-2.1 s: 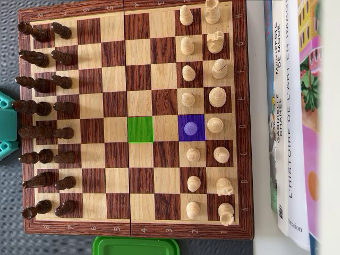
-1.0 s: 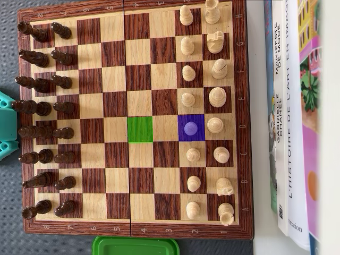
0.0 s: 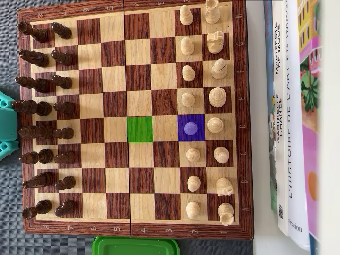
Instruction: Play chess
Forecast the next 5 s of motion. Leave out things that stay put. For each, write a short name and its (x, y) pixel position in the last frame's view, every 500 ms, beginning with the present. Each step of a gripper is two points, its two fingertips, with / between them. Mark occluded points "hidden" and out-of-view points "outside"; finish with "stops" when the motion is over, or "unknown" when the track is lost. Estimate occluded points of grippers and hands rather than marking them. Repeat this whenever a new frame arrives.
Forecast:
gripper: outside outside outside (107, 91)/(106, 105) (114, 123)/(113, 131) (152, 125)/(151, 136) (182, 128)/(182, 142) (188, 129)/(188, 143) (194, 125)/(194, 139) (198, 124)/(198, 137) (197, 124)/(197, 137)

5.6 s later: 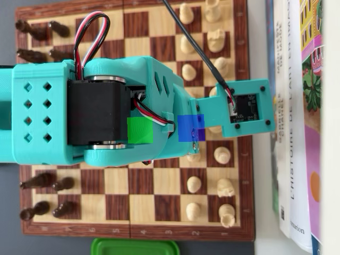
gripper: (196, 125)/(196, 135) (196, 126)/(196, 134) (196, 126)/(196, 129) (196, 126)/(196, 128) (173, 124)/(173, 126) (129, 123)/(129, 125) (130, 123)/(130, 126) (136, 125)/(136, 127) (136, 126)/(135, 128) (134, 126)/(134, 129) (136, 126)/(136, 130)

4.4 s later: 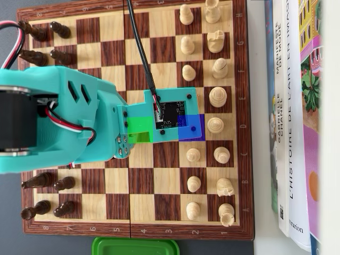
gripper: (134, 126)/(134, 128) (136, 127)/(136, 129) (136, 127)/(135, 134) (136, 126)/(136, 134) (124, 124)/(124, 133) (105, 123)/(104, 131) (130, 106)/(130, 117) outside outside outside outside

